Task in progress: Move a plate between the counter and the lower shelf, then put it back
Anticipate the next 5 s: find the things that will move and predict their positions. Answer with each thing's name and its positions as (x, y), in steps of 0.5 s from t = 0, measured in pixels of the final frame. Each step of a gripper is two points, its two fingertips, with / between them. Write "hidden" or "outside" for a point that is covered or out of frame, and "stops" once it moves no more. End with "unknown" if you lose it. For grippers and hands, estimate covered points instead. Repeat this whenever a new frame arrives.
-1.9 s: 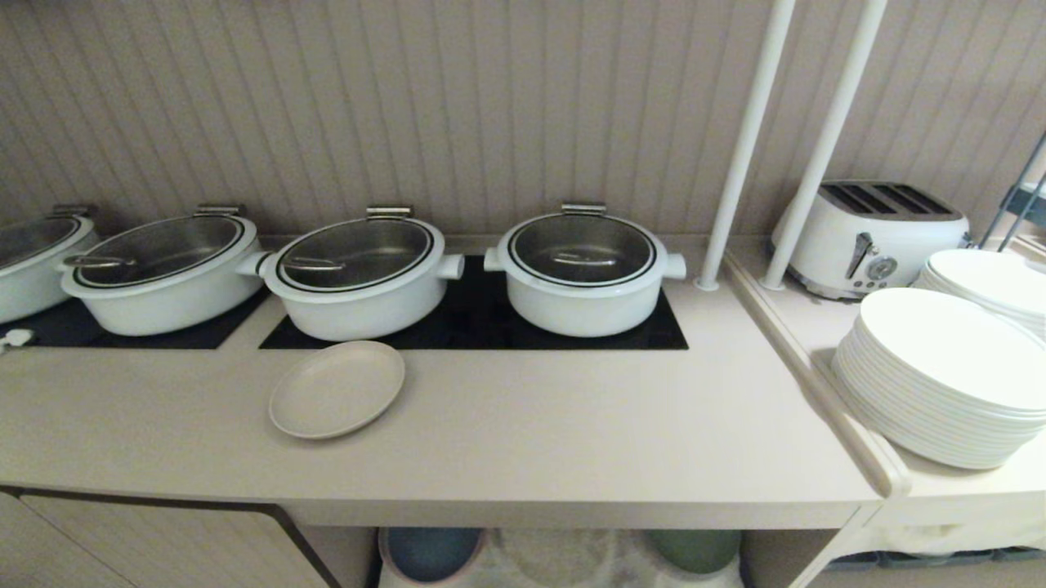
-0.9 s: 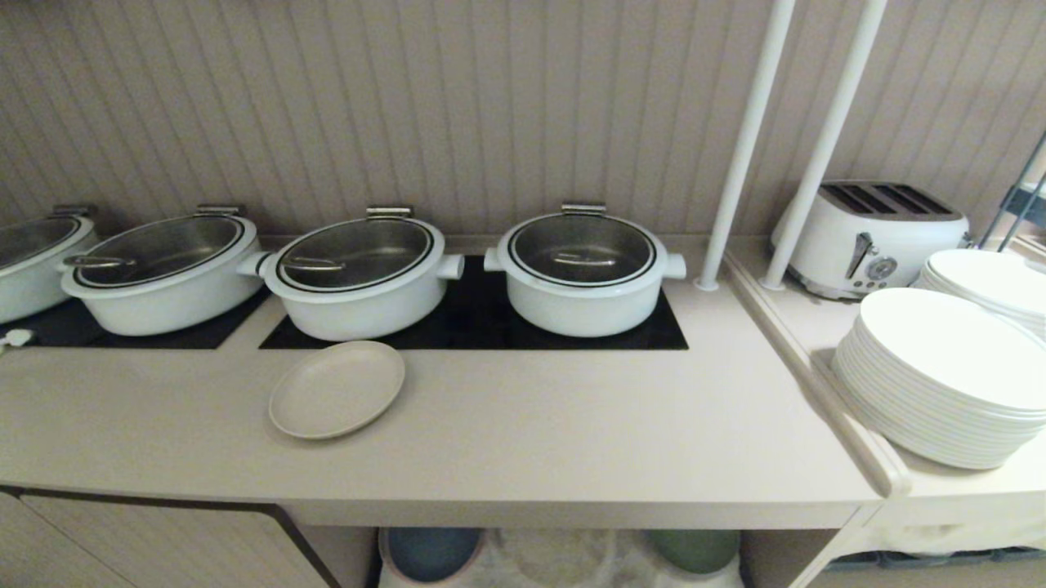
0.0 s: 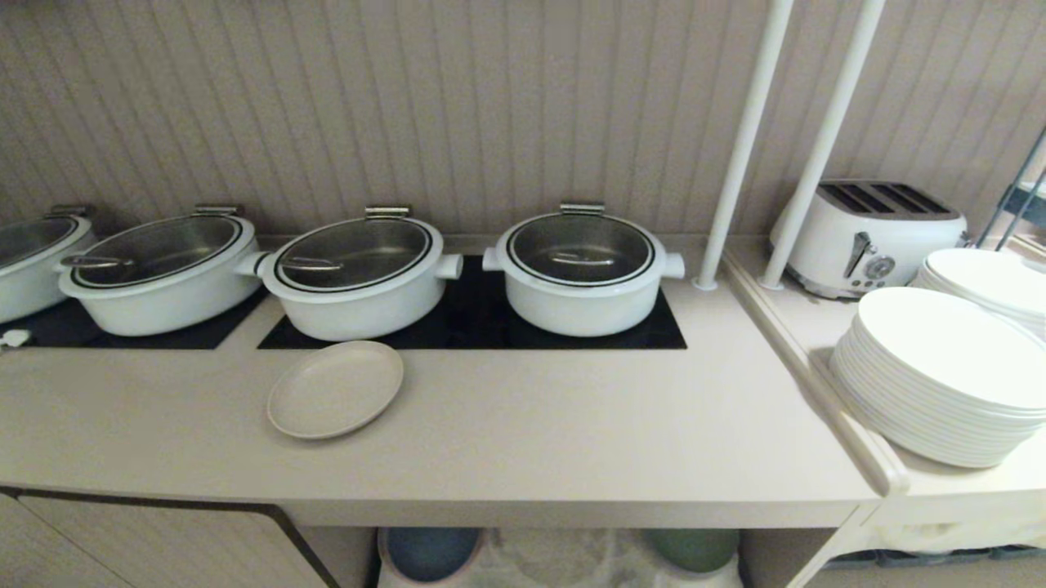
beige plate: (337, 390) (375, 390) (436, 391) (499, 392) (564, 393) (604, 394) (617, 394) (630, 394) stops

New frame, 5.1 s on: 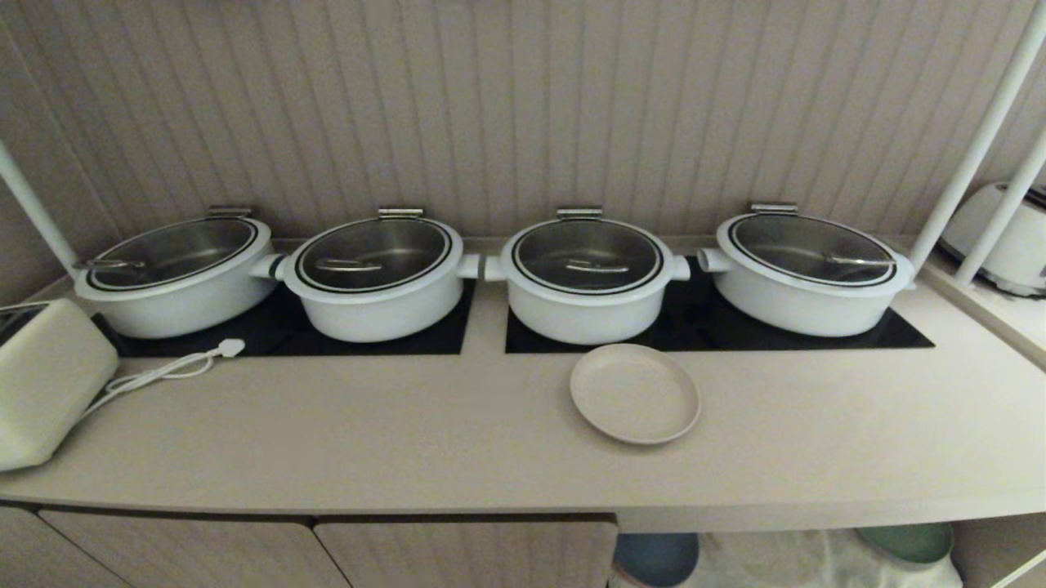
robot's right gripper: outside outside (1011, 337)/(1015, 336) (828, 323)/(830, 323) (757, 364)/(759, 364) (693, 399)/(724, 402) (696, 403)/(754, 403) (677, 395)/(741, 397) (666, 407)/(732, 413) (662, 410)/(729, 417) (675, 411)/(715, 417)

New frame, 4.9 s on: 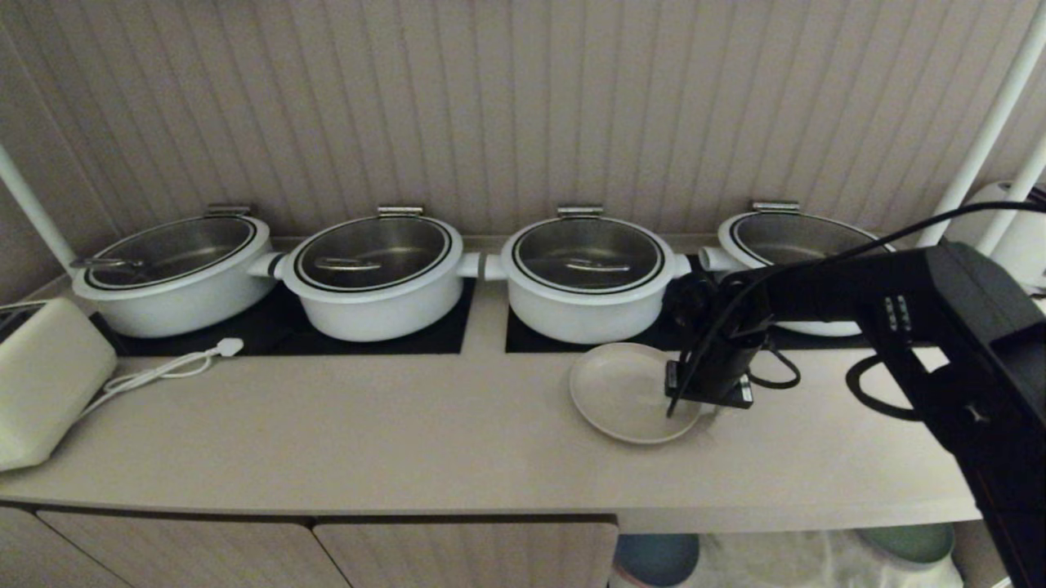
beige plate: (634, 394) (633, 393) (633, 392) (639, 395) (645, 399) (652, 403) (679, 421) (706, 439) (738, 472) (778, 534) (809, 586)
robot's right gripper: (670, 410)/(720, 417) (691, 412)/(696, 412) (690, 410)/(696, 411) (693, 406)/(698, 407) (706, 404)/(711, 405) (722, 400)/(726, 401) (735, 390)/(739, 392) (780, 412)/(785, 414) (845, 481)/(851, 483) (894, 558)/(900, 560) outside

